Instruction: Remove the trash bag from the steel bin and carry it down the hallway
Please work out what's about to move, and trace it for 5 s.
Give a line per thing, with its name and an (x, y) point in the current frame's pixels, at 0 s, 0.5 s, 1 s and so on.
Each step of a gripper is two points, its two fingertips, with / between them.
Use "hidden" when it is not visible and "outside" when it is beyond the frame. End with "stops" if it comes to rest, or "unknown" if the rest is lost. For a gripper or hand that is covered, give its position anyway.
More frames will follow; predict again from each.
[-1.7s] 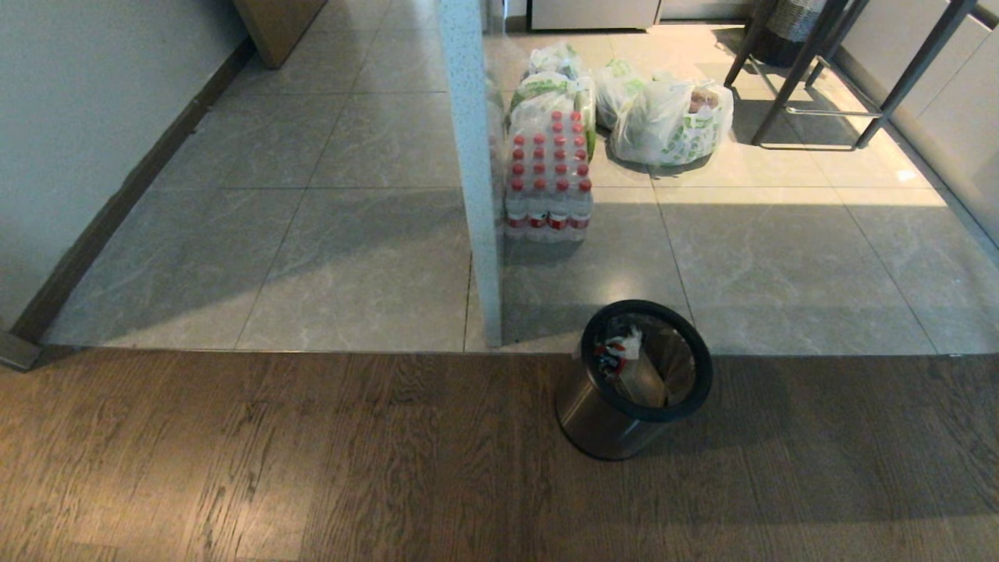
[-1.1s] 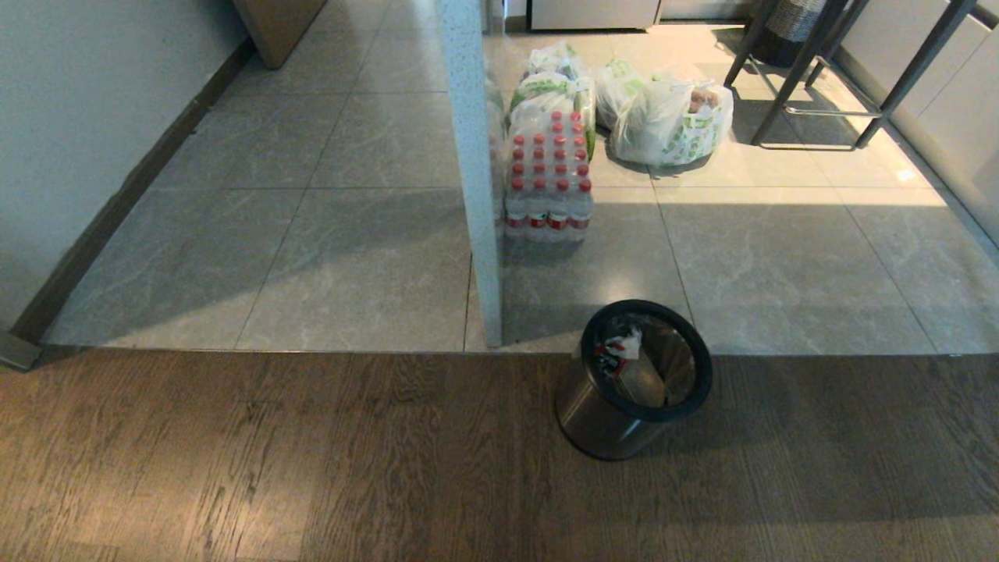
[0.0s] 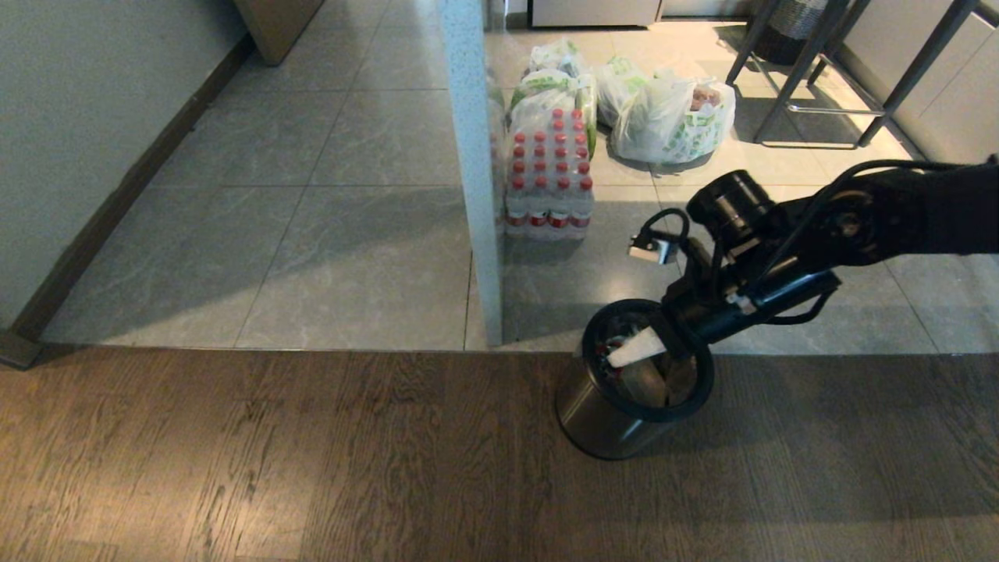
stainless steel bin shell: (632, 379) (632, 379) (632, 379) (632, 379) (633, 378) (634, 373) (638, 358) (667, 340) (696, 322) (736, 309) (788, 302)
robot's right gripper: (609, 362)/(621, 354) (602, 386)/(621, 359) (584, 408)/(610, 374) (573, 408)/(601, 372) (581, 397)/(592, 383) (587, 385)/(594, 376) (607, 366)/(614, 357) (638, 355)/(645, 345) (683, 324)/(690, 312) (754, 279)/(761, 265) (836, 245)/(846, 232)

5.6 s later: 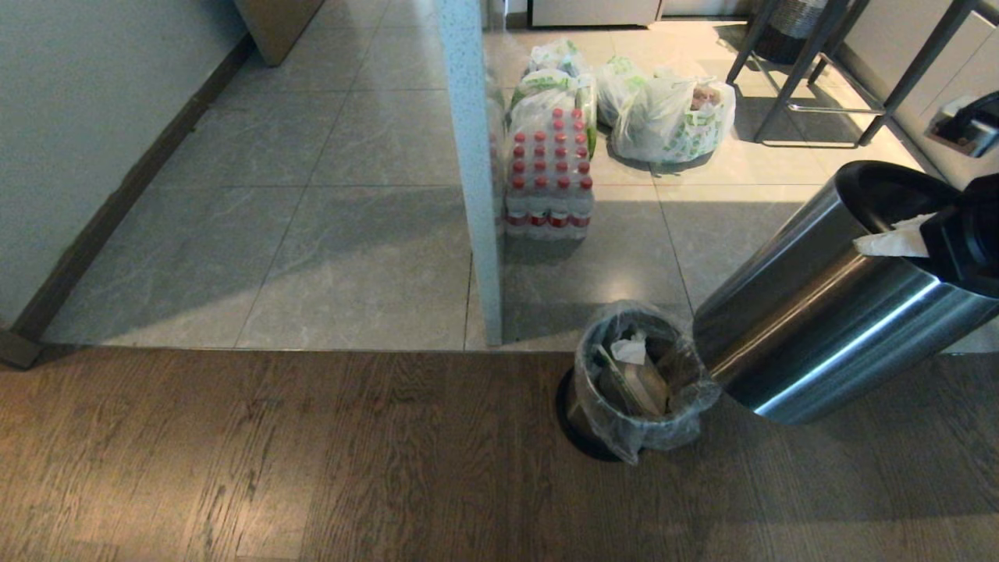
stainless steel bin shell: (851, 293) (863, 300) (846, 345) (831, 348) (818, 345) (833, 348) stops
robot's right gripper: (860, 239)/(872, 231) (870, 246)/(883, 241) (849, 296)/(860, 292) (829, 315)/(840, 313) (819, 324)/(829, 321) (808, 327)/(835, 320) (814, 326)/(837, 320) (769, 357)/(770, 357) (711, 352)/(724, 346) (683, 343)/(706, 331) (672, 350)/(700, 338)

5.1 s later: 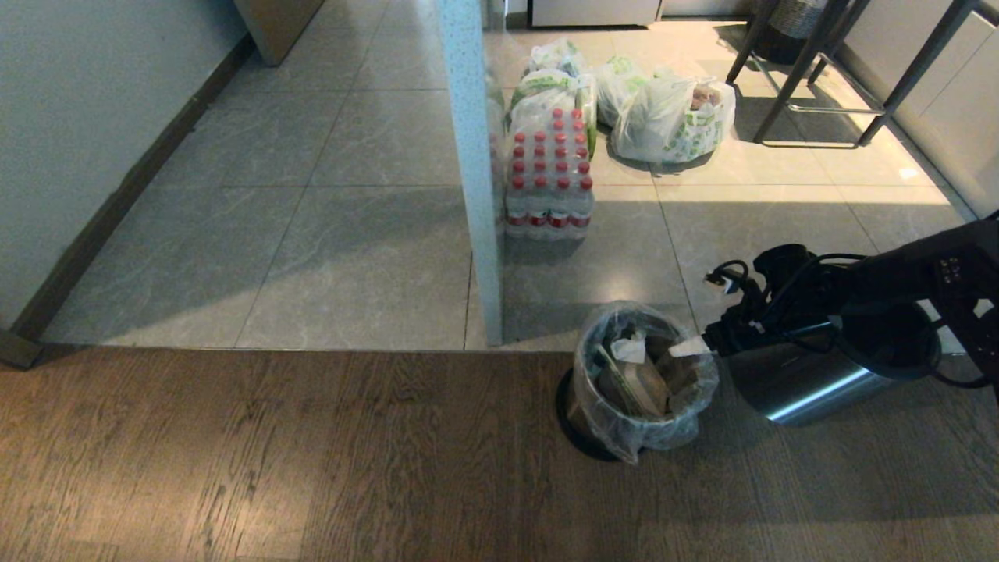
robot's right gripper: (672, 351)/(700, 339) (678, 347)/(692, 341) (688, 339)/(689, 338) (689, 335)/(690, 334) (670, 339)/(671, 339) (694, 326)/(695, 326) (695, 323)/(696, 323) (692, 338)/(692, 337) (687, 339)/(688, 338) (684, 341)/(685, 340) (661, 358)/(662, 358)

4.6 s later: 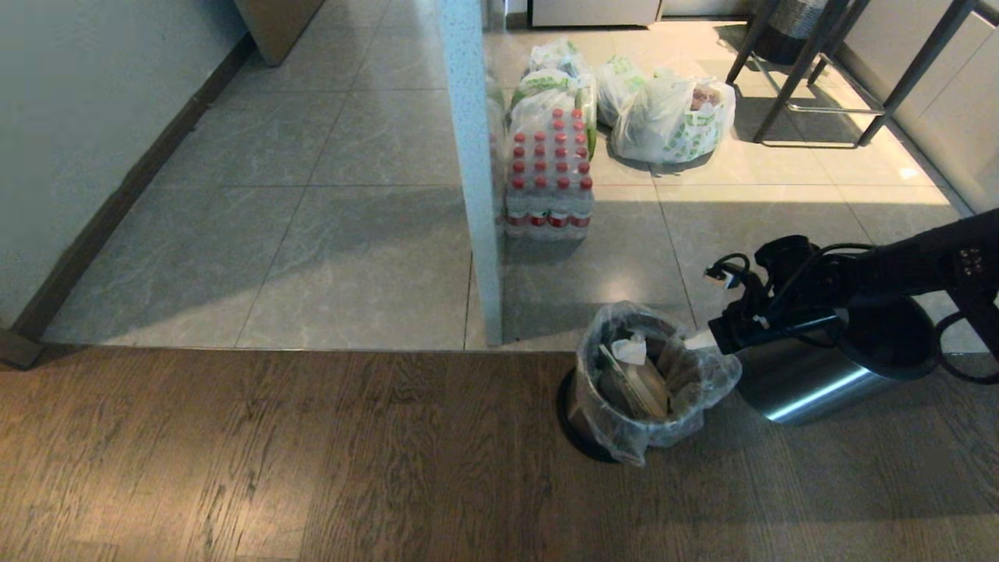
robot's right gripper: (684, 344)/(685, 343) (654, 362)/(655, 362) (646, 373)/(647, 372) (657, 340)/(663, 337) (647, 316)/(670, 305) (611, 306)/(640, 293) (596, 316)/(626, 301) (601, 318)/(616, 310) (609, 314)/(609, 314) (619, 305)/(620, 304) (640, 331)/(641, 331)

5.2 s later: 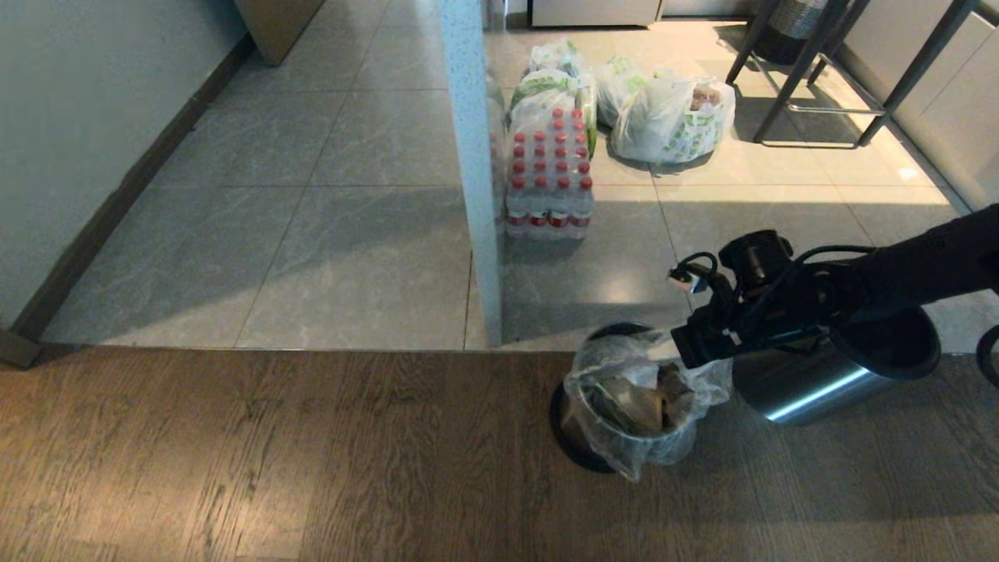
robot's right gripper: (647, 355)/(648, 355) (647, 394)/(648, 393) (637, 396)/(652, 383) (673, 441)/(705, 413) (684, 456)/(722, 426) (699, 460)/(701, 458) (691, 479)/(705, 470) (664, 472)/(693, 453) (677, 482)/(708, 454) (666, 474)/(698, 447) (657, 469)/(689, 445)

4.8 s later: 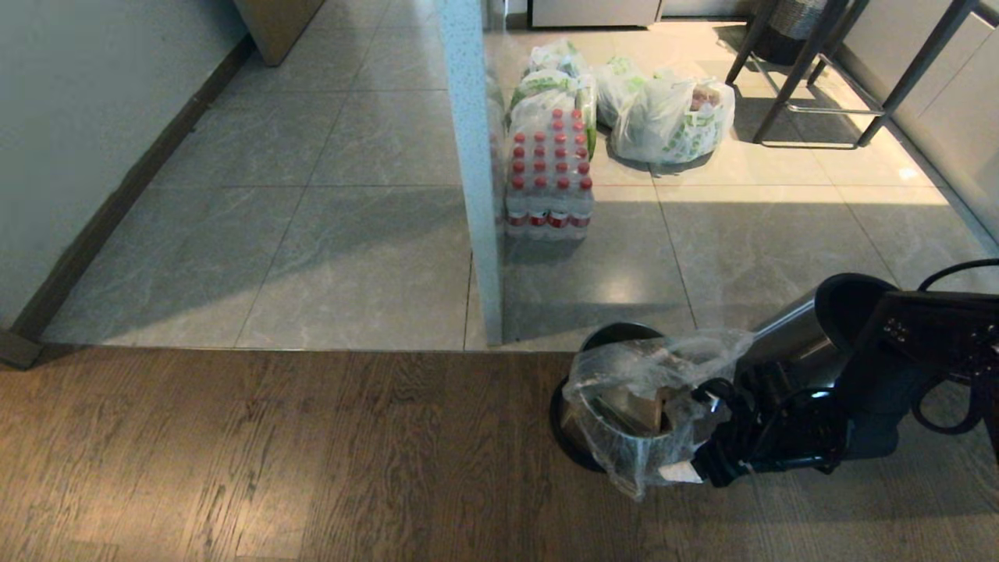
robot's right gripper: (661, 477)/(692, 450) (655, 466)/(688, 443) (653, 467)/(685, 445) (654, 466)/(686, 442) (655, 470)/(687, 445) (657, 473)/(690, 451) (661, 466)/(695, 450) (656, 462)/(689, 446) (655, 462)/(687, 445) (658, 458)/(691, 442) (699, 396)/(720, 387)

